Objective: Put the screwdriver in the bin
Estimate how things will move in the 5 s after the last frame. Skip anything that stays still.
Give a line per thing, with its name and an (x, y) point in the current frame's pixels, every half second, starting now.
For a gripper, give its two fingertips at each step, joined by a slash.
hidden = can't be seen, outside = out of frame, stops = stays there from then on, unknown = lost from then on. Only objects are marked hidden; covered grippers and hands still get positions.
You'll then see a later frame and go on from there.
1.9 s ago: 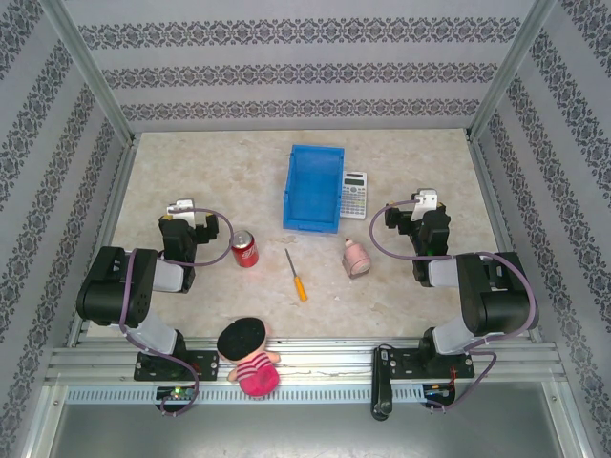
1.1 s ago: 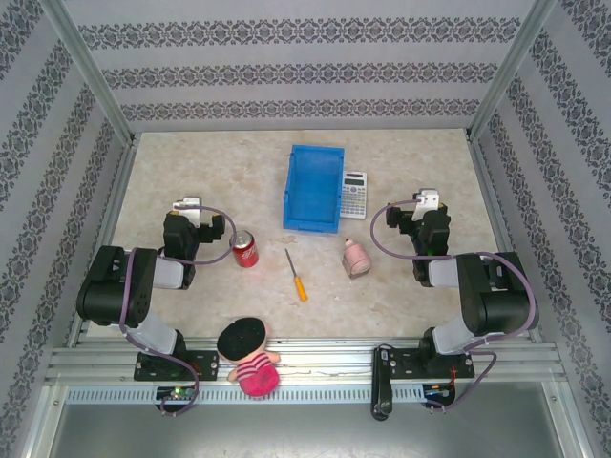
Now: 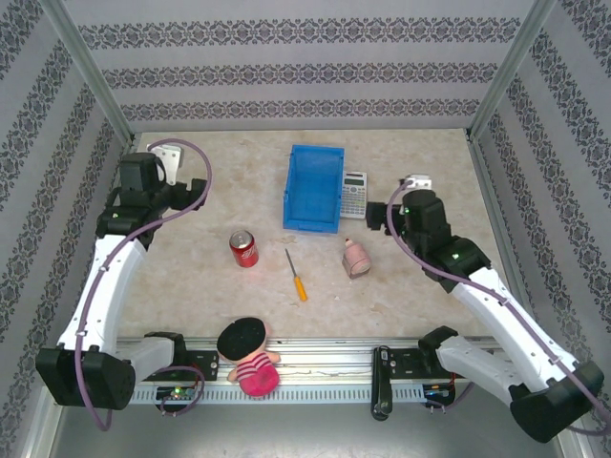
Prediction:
left gripper: (143, 195)/(195, 196) (146, 187)/(198, 191) (145, 190)/(196, 198) (143, 193)/(195, 201) (143, 194)/(194, 203) (143, 195)/(194, 204) (143, 196)/(195, 205) (143, 198)/(194, 209) (142, 201)/(193, 214) (146, 211)/(197, 224) (142, 215)/(193, 229)
right gripper: (376, 210)/(427, 210) (334, 250)/(381, 231) (298, 269)/(339, 242) (287, 279)/(325, 253) (282, 287)/(318, 266) (285, 288)/(311, 274) (293, 284)/(303, 279) (305, 272)/(311, 269) (317, 258)/(324, 255) (327, 240)/(334, 238) (326, 222)/(333, 221)

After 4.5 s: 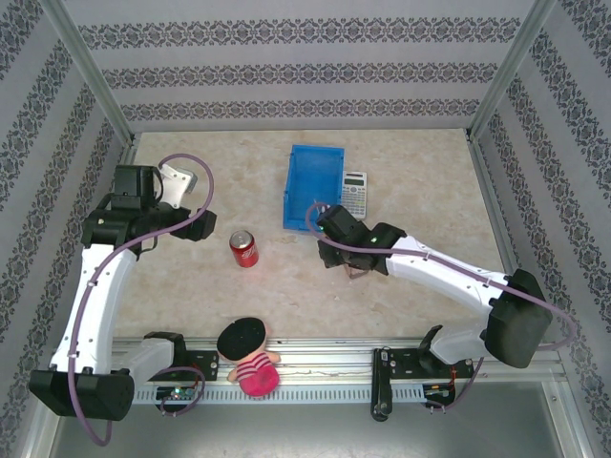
left gripper: (146, 211)/(197, 224) (142, 215)/(193, 229) (140, 218)/(191, 232) (138, 222)/(189, 237) (138, 222)/(189, 237) (139, 220)/(190, 235) (140, 221)/(191, 236) (144, 216)/(195, 223) (148, 210)/(199, 211) (160, 216)/(207, 215) (163, 223)/(209, 219)
right gripper: (327, 240)/(334, 239) (327, 222)/(333, 221) (314, 209)/(321, 208) (308, 197)/(315, 197) (303, 195)/(309, 195) (302, 198)/(312, 198) (296, 193)/(323, 193) (323, 198)/(360, 197) (350, 202)/(398, 200) (386, 209)/(435, 211) (406, 225)/(456, 234)

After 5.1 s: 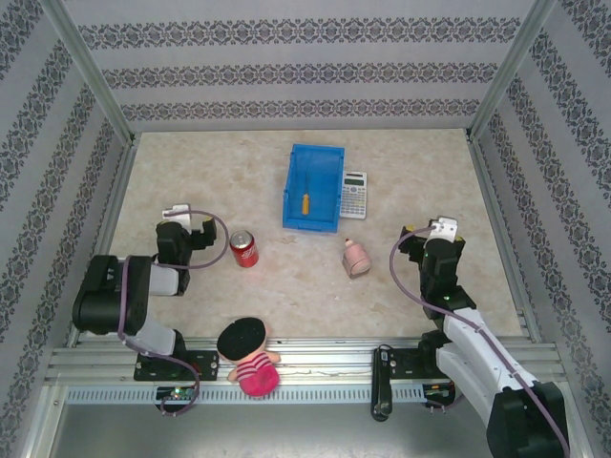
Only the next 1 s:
right gripper: (410, 228)/(459, 239) (405, 221)/(454, 229) (401, 213)/(448, 219)

